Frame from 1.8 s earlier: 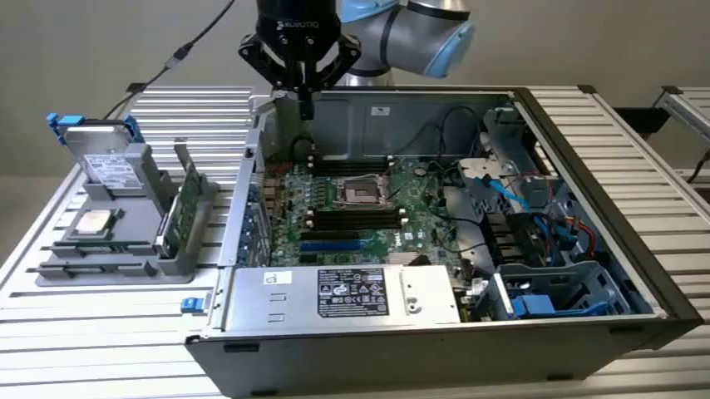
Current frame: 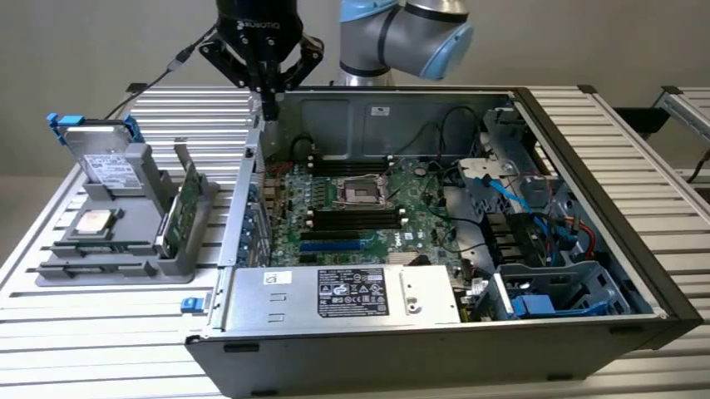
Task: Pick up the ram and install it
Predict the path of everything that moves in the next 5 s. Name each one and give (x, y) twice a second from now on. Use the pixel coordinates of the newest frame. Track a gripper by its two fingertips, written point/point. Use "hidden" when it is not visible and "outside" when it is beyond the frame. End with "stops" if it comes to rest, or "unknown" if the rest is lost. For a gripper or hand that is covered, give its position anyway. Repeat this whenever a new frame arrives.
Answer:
gripper: (274, 114)/(273, 114) (252, 115)/(252, 115) (233, 116)/(233, 116) (214, 118)/(213, 118) (195, 119)/(195, 119) (176, 121)/(176, 121) (157, 123)/(157, 123) (139, 124)/(139, 124) (120, 126)/(120, 126) (101, 129)/(100, 129) (85, 133)/(85, 133)

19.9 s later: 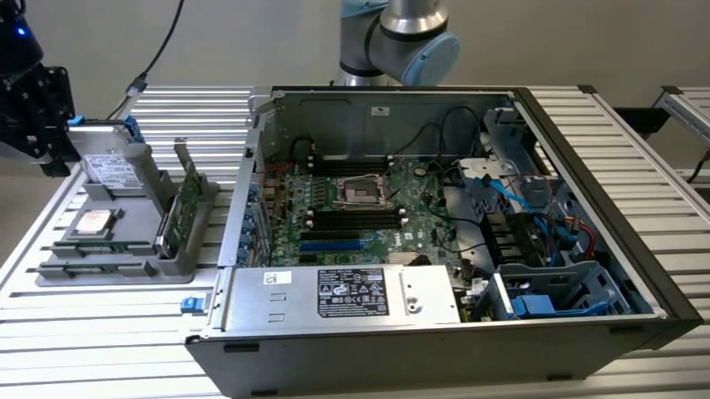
gripper: (69, 161)/(60, 172) (69, 159)/(55, 176) (64, 164)/(50, 182) (65, 170)/(51, 188) (68, 176)/(55, 193) (69, 184)/(56, 203) (67, 199)/(53, 218) (67, 209)/(54, 229) (70, 217)/(57, 237) (74, 222)/(61, 242) (78, 226)/(66, 246)

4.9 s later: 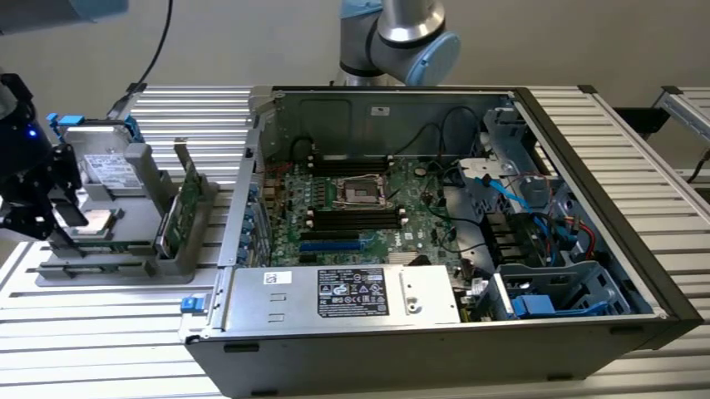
gripper: (77, 225)/(65, 245) (82, 230)/(70, 249) (86, 234)/(75, 254) (90, 238)/(80, 258) (95, 242)/(85, 262) (99, 246)/(90, 265) (102, 250)/(93, 269) (105, 254)/(96, 274) (109, 257)/(101, 277) stops

